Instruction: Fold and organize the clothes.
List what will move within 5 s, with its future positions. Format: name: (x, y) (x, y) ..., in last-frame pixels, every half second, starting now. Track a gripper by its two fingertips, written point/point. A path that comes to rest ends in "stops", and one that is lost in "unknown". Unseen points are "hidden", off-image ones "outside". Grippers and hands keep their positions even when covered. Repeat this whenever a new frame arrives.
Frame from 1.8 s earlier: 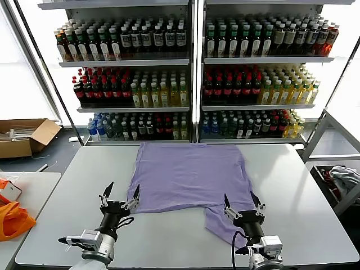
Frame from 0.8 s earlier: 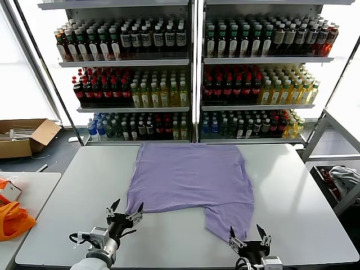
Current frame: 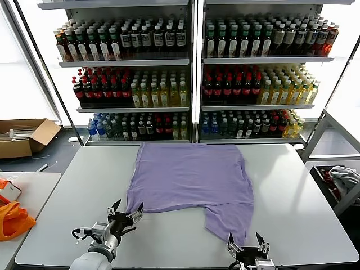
purple T-shirt: (195, 182) (195, 182) (195, 182) (195, 181) (194, 179) (192, 174) (190, 169) (189, 167) stops
robot's left gripper: (122, 200)/(143, 202) (122, 202)/(143, 205) (128, 207)/(143, 209) (138, 210)/(141, 210) (139, 200)/(140, 200) (135, 182)/(137, 182) (135, 172)/(136, 172) (137, 168)/(138, 168) (135, 168)/(141, 168) (125, 172)/(143, 173) (123, 175)/(143, 176)
robot's right gripper: (256, 237)/(230, 236) (252, 239)/(227, 239) (246, 241)/(231, 241) (239, 239)/(237, 239) (237, 216)/(235, 216) (233, 188)/(232, 188) (233, 168)/(231, 168) (233, 161)/(232, 161) (236, 160)/(228, 159) (249, 169)/(229, 165) (260, 183)/(238, 180)

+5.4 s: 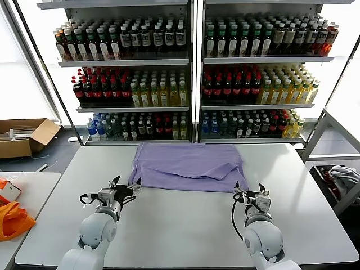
purple T-shirt: (188, 167) (188, 167) (188, 167) (189, 168) (190, 170) (191, 177) (193, 190) (194, 201) (194, 206) stops
robot's left gripper: (121, 176)/(141, 177) (122, 178)/(142, 179) (122, 180)/(141, 181) (131, 183)/(139, 184) (136, 186)/(137, 186) (134, 191)/(135, 191) (133, 218)/(134, 218) (132, 235)/(134, 235) (122, 230)/(136, 231) (118, 193)/(143, 199) (129, 168)/(150, 175)
robot's right gripper: (259, 187)/(237, 184) (257, 188)/(236, 186) (252, 191)/(238, 189) (245, 194)/(243, 194) (245, 195)/(243, 194) (248, 197)/(246, 196) (257, 217)/(255, 217) (261, 230)/(258, 229) (273, 232)/(254, 230) (274, 188)/(248, 188) (254, 152)/(233, 156)

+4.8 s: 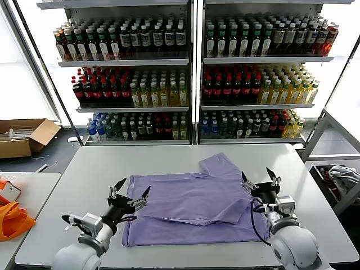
purple T-shirt: (194, 206) (194, 206) (194, 206) (194, 206) (194, 206) (192, 206) (188, 206) (188, 205) (188, 202) (187, 208) (187, 214)
robot's left gripper: (128, 176)/(150, 184) (129, 165)/(148, 170) (124, 169)/(143, 174) (125, 173)/(143, 177) (126, 175)/(143, 178) (135, 178)/(143, 179) (138, 178)/(139, 178) (138, 169)/(139, 169) (135, 167)/(136, 167) (135, 174)/(136, 175) (134, 187)/(136, 187)
robot's right gripper: (262, 162)/(239, 166) (245, 144)/(226, 149) (236, 148)/(218, 152) (233, 153)/(215, 156) (231, 158)/(214, 160) (227, 162)/(220, 163) (222, 166)/(221, 166) (224, 158)/(223, 158) (228, 151)/(226, 151) (239, 170)/(237, 170) (244, 194)/(242, 194)

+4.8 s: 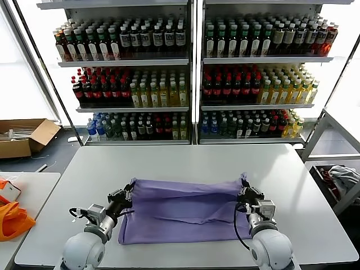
purple T-shirt: (187, 212) (188, 218) (189, 218) (190, 219) (190, 219) (190, 219) (190, 219) (190, 219) (172, 216) (146, 213) (125, 211)
robot's left gripper: (134, 181)/(135, 182) (135, 196)/(136, 196) (134, 203)/(136, 203) (129, 206)/(137, 208) (117, 201)/(139, 206) (114, 208)/(137, 208) (116, 215)/(137, 213) (125, 215)/(134, 215) (123, 210)/(124, 210) (74, 193)/(76, 193) (76, 190)/(78, 190)
robot's right gripper: (243, 184)/(242, 184) (246, 201)/(244, 201) (244, 206)/(243, 206) (249, 207)/(243, 208) (261, 200)/(241, 200) (261, 191)/(236, 192) (257, 191)/(232, 193) (256, 188)/(231, 191) (257, 184)/(232, 187) (252, 181)/(228, 183) (253, 182)/(228, 183)

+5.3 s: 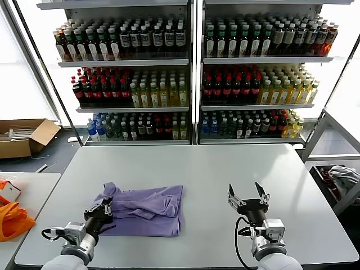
purple T-shirt: (139, 212) (143, 212) (145, 212) (146, 212) (146, 212) (146, 212) (146, 212) (146, 212) (147, 212) (142, 212) (85, 197)
robot's left gripper: (113, 194)/(115, 194) (150, 197)/(152, 197) (164, 196)/(166, 196) (174, 200)/(186, 203) (153, 191)/(173, 191) (108, 193)/(130, 192) (106, 201)/(127, 199) (110, 206)/(130, 205) (120, 208)/(128, 208) (117, 207)/(119, 207) (56, 182)/(58, 182)
robot's right gripper: (256, 186)/(230, 187) (258, 194)/(233, 194) (257, 198)/(232, 198) (254, 198)/(228, 199) (247, 193)/(222, 195) (246, 190)/(221, 192) (245, 191)/(221, 193) (245, 191)/(221, 193) (245, 191)/(221, 193) (247, 188)/(222, 190) (246, 186)/(221, 188)

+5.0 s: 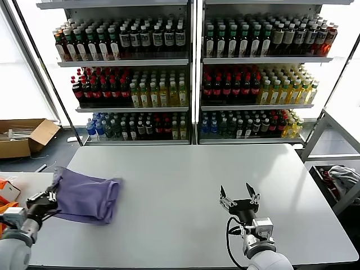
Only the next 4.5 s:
purple T-shirt: (85, 197) (108, 198) (131, 198) (151, 199) (157, 201) (157, 201) (158, 201) (160, 201) (171, 199) (188, 196)
robot's left gripper: (56, 182)/(58, 182) (54, 168)/(56, 168) (135, 182)/(136, 182) (180, 187)/(187, 188) (163, 178)/(182, 179) (121, 177)/(144, 175) (107, 183)/(130, 180) (105, 185)/(128, 182) (107, 185)/(131, 181) (112, 186)/(135, 183)
robot's right gripper: (246, 186)/(221, 188) (248, 188)/(223, 190) (256, 196)/(231, 196) (255, 199)/(230, 199) (231, 198)/(209, 196) (196, 195)/(179, 193) (192, 198)/(179, 197) (191, 203)/(184, 202) (203, 199)/(201, 199) (223, 194)/(221, 194)

